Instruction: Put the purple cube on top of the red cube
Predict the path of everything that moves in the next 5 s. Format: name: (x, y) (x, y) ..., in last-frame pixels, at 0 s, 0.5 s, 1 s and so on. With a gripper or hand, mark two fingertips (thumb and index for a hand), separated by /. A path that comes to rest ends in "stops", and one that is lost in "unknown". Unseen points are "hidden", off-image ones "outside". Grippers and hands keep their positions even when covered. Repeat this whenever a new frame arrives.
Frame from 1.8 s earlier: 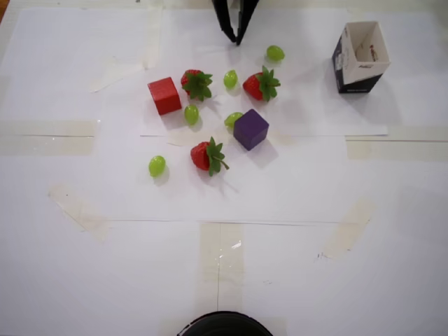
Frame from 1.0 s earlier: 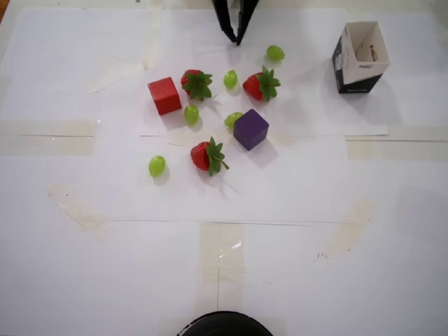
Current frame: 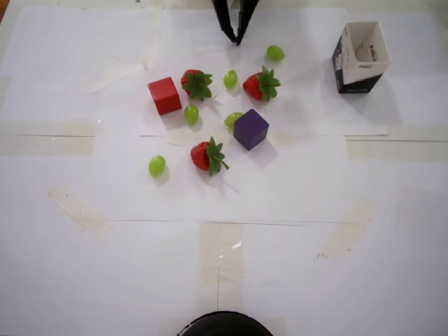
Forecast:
black robot gripper: (234, 42)/(238, 45) (231, 43)/(235, 47) (218, 18)/(222, 22) outside (220, 32)/(227, 35) (229, 55)/(236, 56) (243, 94)/(251, 90) (242, 115)/(257, 103) (238, 131)/(260, 111) (233, 147)/(264, 119) (234, 149)/(264, 120)

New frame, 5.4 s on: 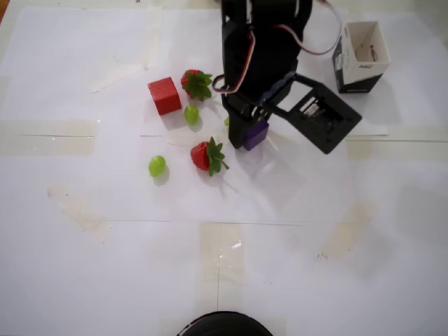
purple cube: (251, 129) (253, 124) (246, 106) (198, 90) (170, 78) (160, 77) (159, 80) stops
green grape: (234, 120) (233, 120) hidden (255, 116) (261, 116) (267, 117) stops
black robot gripper: (237, 148)/(263, 120) (239, 141)/(264, 116) (230, 123)/(261, 98) (183, 105)/(214, 84) (156, 90)/(187, 74) (145, 85)/(178, 73) (143, 87)/(176, 76) (143, 87)/(176, 76) (129, 95)/(182, 78) (117, 95)/(186, 76) (124, 53)/(201, 47)

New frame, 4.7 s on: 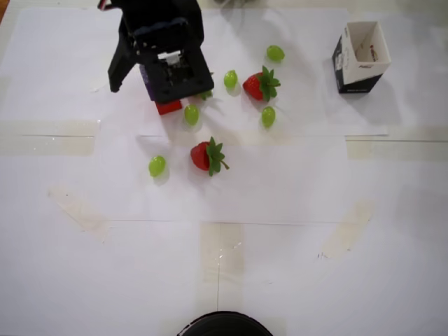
purple cube: (158, 80) (158, 80) (158, 80) (158, 80) (158, 80) (158, 80) (159, 77) (169, 73) (251, 141) (252, 141) (225, 131)
red cube: (165, 96) (165, 96) (165, 96) (165, 96) (165, 96) (165, 96) (166, 94) (167, 93) (170, 90) (188, 72) (260, 134)
black robot gripper: (114, 92)/(187, 74) (131, 28)/(210, 28) (201, 13)/(231, 16) (226, 34)/(233, 37) (228, 50)/(232, 54) (231, 53)/(236, 56) (233, 48)/(237, 51) (232, 43)/(237, 46) stops
human hand on the left: outside outside outside outside outside (132, 0)/(123, 14) (153, 43)/(158, 68) (186, 71)/(195, 100) (240, 116)/(254, 148) (185, 50)/(186, 89) (270, 126)/(274, 163)

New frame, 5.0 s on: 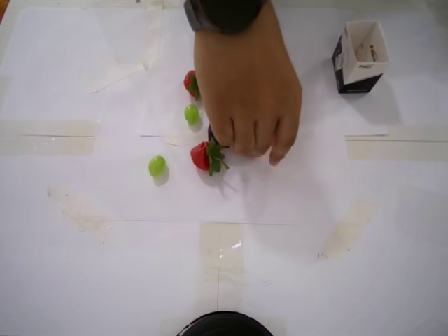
purple cube: (225, 131) (158, 72) (155, 78) (153, 81) stops
black robot gripper: (232, 42)/(237, 45) (232, 42)/(237, 45) (235, 43)/(240, 47) (237, 44)/(242, 48) outside (183, 11)/(189, 16) (162, 34)/(171, 40) (145, 45)/(171, 54) (127, 55)/(171, 68) (126, 66)/(169, 83) (127, 77)/(166, 95)
human hand on the left: (270, 126)/(274, 163) (169, 49)/(160, 81) outside outside outside outside outside outside outside outside outside

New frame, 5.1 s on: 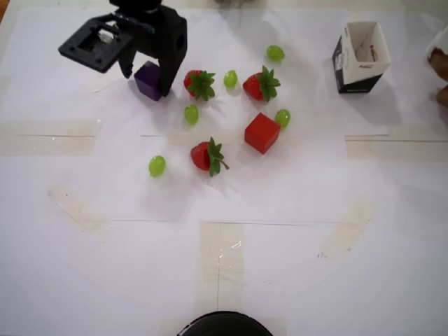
purple cube: (151, 81) (150, 81) (155, 83) (153, 71) (200, 62) (270, 78) (270, 91) (269, 103) (269, 112) (269, 117) (269, 118)
black robot gripper: (127, 78)/(165, 97) (134, 79)/(164, 97) (139, 81)/(169, 97) (137, 82)/(170, 84) (181, 80)/(216, 71) (252, 99)/(288, 73) (252, 110)/(287, 87) (253, 121)/(286, 101) (253, 129)/(285, 111) (253, 133)/(286, 115) (251, 135)/(285, 116)

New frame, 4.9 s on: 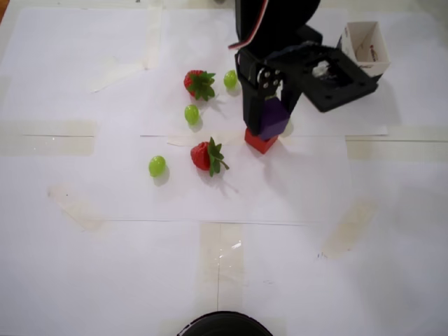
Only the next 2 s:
black robot gripper: (255, 135)/(286, 116) (236, 136)/(280, 115) (221, 133)/(280, 115) (216, 128)/(285, 113) (219, 125)/(291, 111)

